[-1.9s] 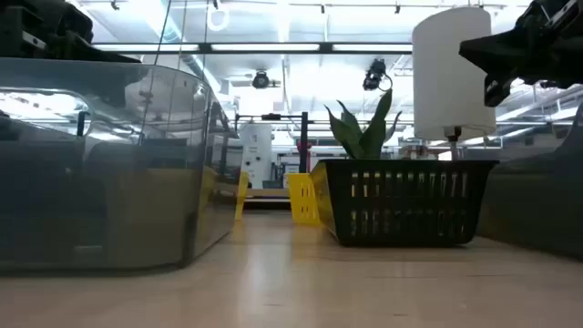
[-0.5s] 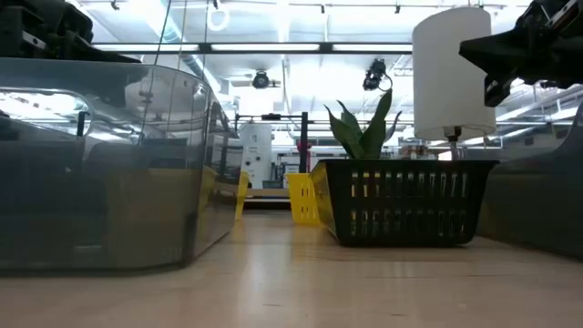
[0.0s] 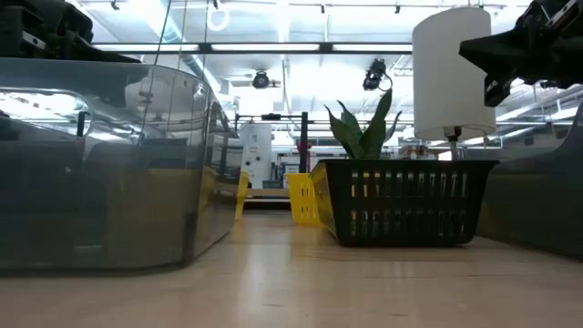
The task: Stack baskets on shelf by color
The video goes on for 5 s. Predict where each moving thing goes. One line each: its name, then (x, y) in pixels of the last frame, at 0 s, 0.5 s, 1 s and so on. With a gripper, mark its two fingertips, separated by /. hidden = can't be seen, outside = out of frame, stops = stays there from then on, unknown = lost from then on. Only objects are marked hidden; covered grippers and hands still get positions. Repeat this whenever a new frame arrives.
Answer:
robot's left gripper: (147, 71)/(140, 66) (147, 71)/(141, 62) (125, 3)/outside outside (109, 50)/(95, 30) (87, 86)/(73, 66) (48, 118)/(27, 98) (32, 147)/(6, 132) (25, 172)/outside (12, 201)/outside (6, 212)/outside

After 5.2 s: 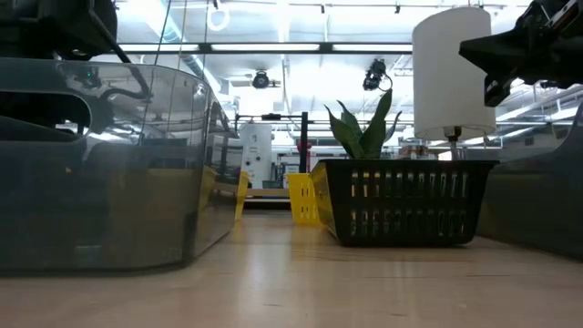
translucent gray bin: (91, 167) (125, 164) (128, 164) (128, 164) (128, 164) (128, 164) (117, 165) (105, 166) (98, 166) stops
translucent gray bin: (32, 180) (35, 177) (29, 153) (47, 67) (79, 23) (115, 16) (116, 35) (104, 73) (100, 108) stops
robot's left gripper: (5, 212)/outside outside outside (36, 83)/(35, 83) (94, 61)/(94, 61) (124, 90)/(124, 89) (140, 113)/(140, 113) (146, 132)/(142, 130) (227, 104)/(230, 99) (383, 60)/(399, 47) (421, 68)/(437, 60)

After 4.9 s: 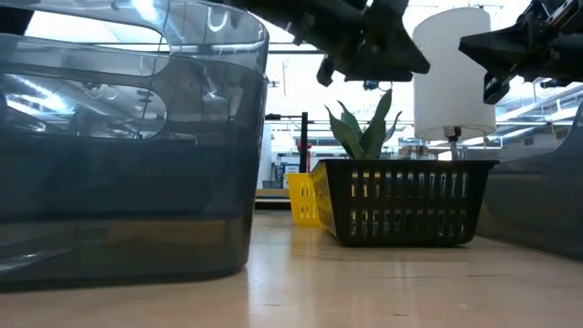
translucent gray bin: (567, 191) (567, 191) (567, 191) (564, 189) (562, 186) (554, 184) (546, 113) (495, 47) (360, 13) (212, 3) (127, 12)
black slotted basket: (401, 201) (401, 201) (401, 201) (401, 201) (401, 201) (373, 201) (366, 201) stops
robot's left gripper: (416, 73)/(432, 64) (455, 67)/(472, 56) (484, 113)/(505, 107) (483, 144)/(504, 141) (480, 166)/(495, 166) (482, 167)/(484, 167) (483, 113)/(484, 113) (414, 45)/(414, 45) outside outside outside

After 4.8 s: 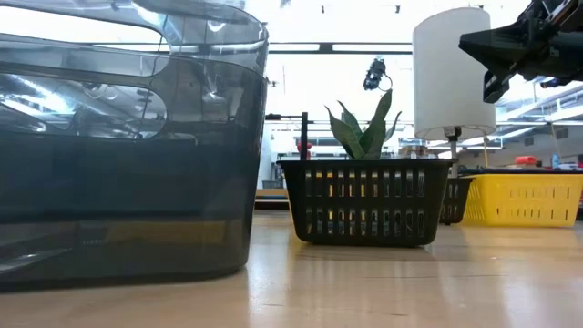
translucent gray bin: (98, 166) (98, 167) (98, 168) (113, 165) (122, 164) stops
translucent gray bin: (100, 109) (100, 110) (100, 111) (113, 104) (122, 101) stops
translucent gray bin: (132, 2) (118, 28) (105, 54) (114, 50) (122, 46) stops
robot's left gripper: outside outside (137, 34)/(137, 33) (135, 71)/(135, 71) (138, 83)/(137, 75) (151, 85)/(150, 83) (122, 127)/(122, 130) (143, 152)/(144, 152) (139, 161)/(138, 161) (94, 181)/(89, 184) (96, 199)/(94, 201)

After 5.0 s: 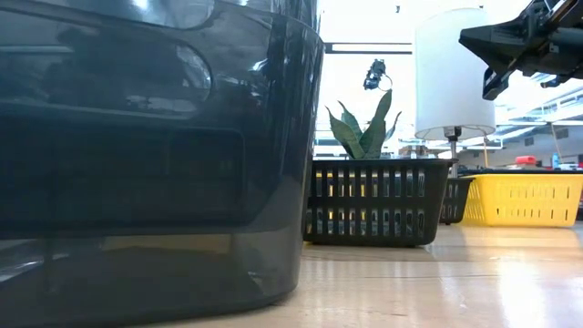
black slotted basket: (366, 201) (366, 201) (366, 201) (366, 201) (366, 201) (366, 201) (366, 201) (366, 201) (366, 201) (372, 202) (403, 203)
black slotted basket: hidden hidden hidden (306, 21) (371, 32) (378, 68) (385, 57) (421, 51) (431, 97) (432, 145) (432, 147)
robot's left gripper: (96, 199)/(94, 201) (103, 180)/(103, 180) (233, 76)/(233, 76) outside (372, 23)/(372, 23) (329, 96)/(329, 96) (323, 75)/(322, 75) (399, 64)/(399, 65) (398, 128)/(398, 128) (391, 164)/(391, 165) (377, 176)/(376, 176)

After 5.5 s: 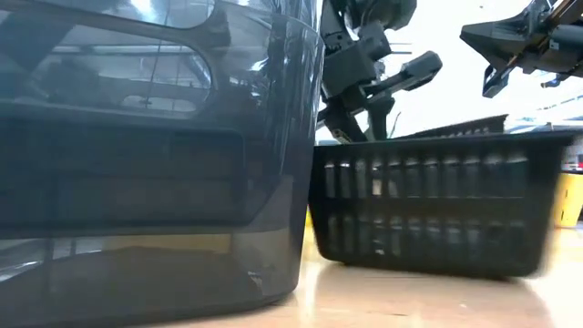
black slotted basket: (434, 204) (453, 206) (457, 206) (457, 206) (457, 206) (457, 205) (465, 202) (486, 200) (506, 177) (497, 136) (465, 129)
black slotted basket: (433, 150) (444, 177) (446, 182) (446, 182) (446, 182) (446, 182) (446, 182) (446, 182) hidden (452, 193) (452, 193)
robot's left gripper: (391, 173)/(388, 175) (402, 162)/(382, 172) (399, 138)/(379, 146) (389, 145)/(387, 145) (385, 164)/(391, 162) (377, 173)/(386, 172) (381, 188)/(388, 188) (383, 188)/(385, 188) (390, 166)/(390, 165) (410, 81)/(410, 80) (395, 113)/(395, 112)

